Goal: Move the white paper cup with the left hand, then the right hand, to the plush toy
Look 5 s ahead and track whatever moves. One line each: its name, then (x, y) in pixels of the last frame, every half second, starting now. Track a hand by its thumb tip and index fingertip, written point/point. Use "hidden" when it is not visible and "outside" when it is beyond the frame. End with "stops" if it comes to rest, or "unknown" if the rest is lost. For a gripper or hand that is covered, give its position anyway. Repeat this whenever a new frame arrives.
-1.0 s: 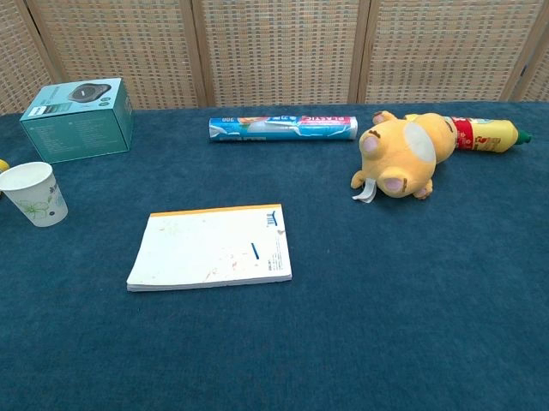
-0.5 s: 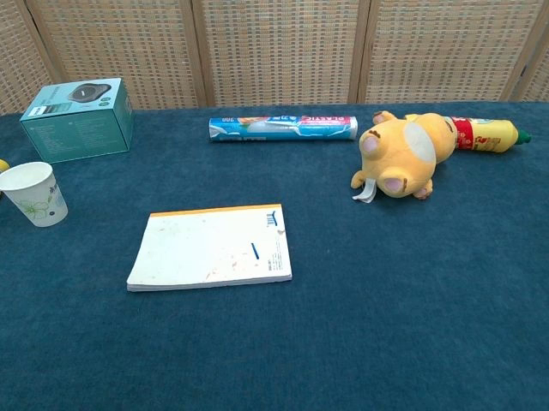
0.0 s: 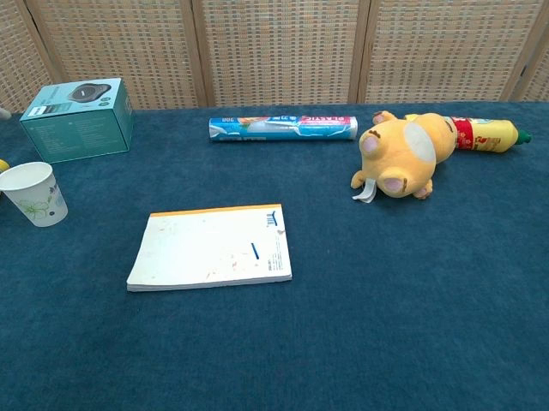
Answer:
white paper cup: (35, 193) (35, 193) (49, 190) (113, 204) (209, 269) (223, 303) (220, 311) stops
left robot hand: (0, 184)/(9, 116) (13, 206)/(63, 144) (42, 198)/(58, 168) (100, 218)/(124, 184) (185, 289)/(231, 255) (189, 311)/(267, 270) (174, 289)/(300, 205) (0, 146)/(45, 55) outside outside outside
right robot hand: outside outside outside outside outside outside outside outside (547, 308)/(425, 215) (365, 379)/(205, 308) (256, 347)/(124, 280)

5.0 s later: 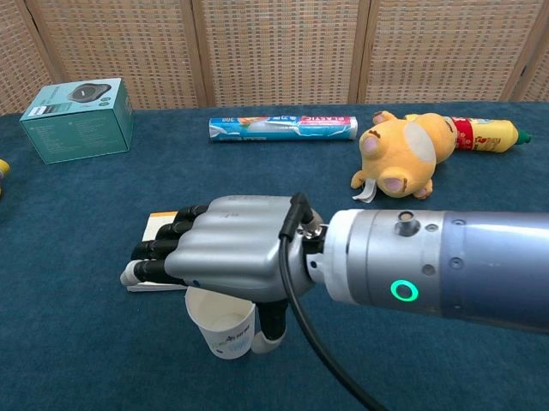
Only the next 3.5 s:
white paper cup: (222, 311) (230, 314) (258, 248) (326, 191) (338, 208) (330, 216) (330, 211) (328, 211)
right robot hand: (256, 347)/(124, 280) (245, 337)/(187, 295) (262, 264)/(242, 233) (327, 203)/(313, 173) (337, 220)/(323, 192) (324, 231)/(299, 193) (345, 214)/(296, 150) (413, 173)/(349, 84)

